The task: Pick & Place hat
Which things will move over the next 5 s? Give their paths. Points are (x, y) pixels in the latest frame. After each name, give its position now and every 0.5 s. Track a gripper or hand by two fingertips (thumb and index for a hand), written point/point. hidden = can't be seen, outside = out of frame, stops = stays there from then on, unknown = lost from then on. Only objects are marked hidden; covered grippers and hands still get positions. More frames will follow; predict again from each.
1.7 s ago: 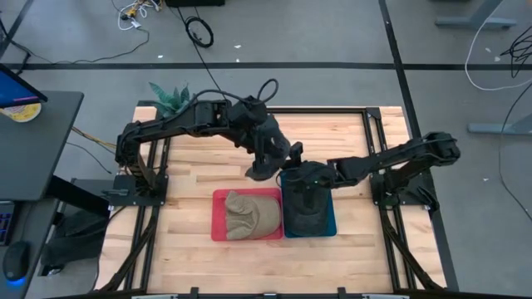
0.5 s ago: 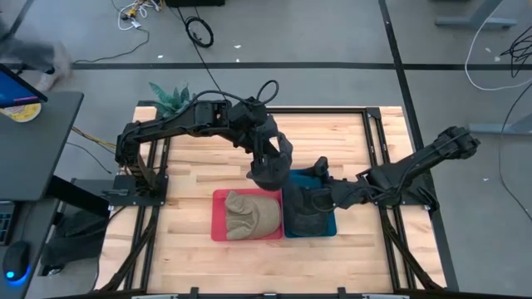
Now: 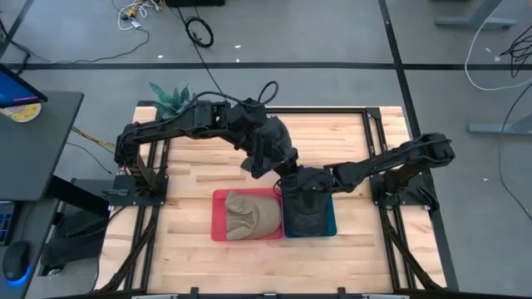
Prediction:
dark gray cap: (269, 149) (273, 166) (275, 161) (275, 159) (279, 162) (288, 164) (298, 169) (305, 176) (311, 185) (316, 192) (307, 195)
robot's left gripper: (282, 159)/(282, 160) (282, 160)/(282, 160) (282, 154)/(282, 154) (282, 151)/(282, 152) (282, 151)/(282, 152) (281, 151)/(281, 154) (265, 138)/(267, 150) (268, 121)/(268, 130) (264, 144)/(262, 150) (250, 159)/(248, 163) (239, 178)/(236, 181)
robot's right gripper: (273, 169)/(272, 164) (289, 180)/(289, 180) (299, 182)/(299, 182) (292, 173)/(298, 159) (276, 165)/(276, 164) (295, 170)/(295, 170) (306, 175)/(306, 175) (310, 180)/(310, 180) (315, 193)/(315, 193) (322, 201)/(322, 201) (312, 201)/(312, 201)

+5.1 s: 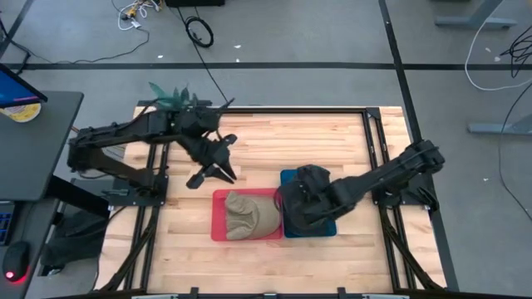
robot's left gripper: (237, 180)/(234, 183) (233, 185)/(231, 189) (231, 186)/(230, 189) (230, 183)/(229, 187) (230, 183)/(229, 187) (229, 187)/(228, 190) (230, 181)/(229, 184) (231, 174)/(231, 177) (232, 175)/(232, 179) (221, 169)/(221, 172) (213, 168)/(212, 172)
robot's right gripper: (309, 200)/(309, 200) (306, 208)/(306, 208) (309, 206)/(310, 205) (305, 200)/(312, 196) (302, 197)/(307, 188) (288, 188)/(293, 179) (276, 196)/(276, 184) (305, 183)/(304, 171) (327, 183)/(325, 171) (341, 183)/(338, 171) (345, 185)/(341, 172)

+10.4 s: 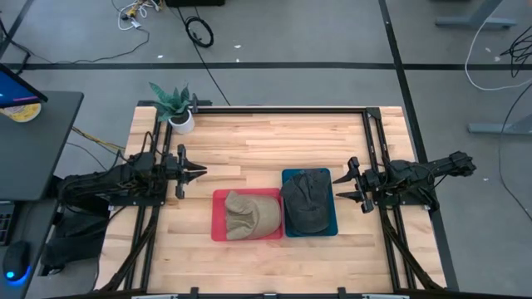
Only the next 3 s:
human hand: outside outside outside (0, 291)/(8, 274) (0, 284)/(9, 267) (0, 272)/(9, 255) (0, 265)/(9, 248)

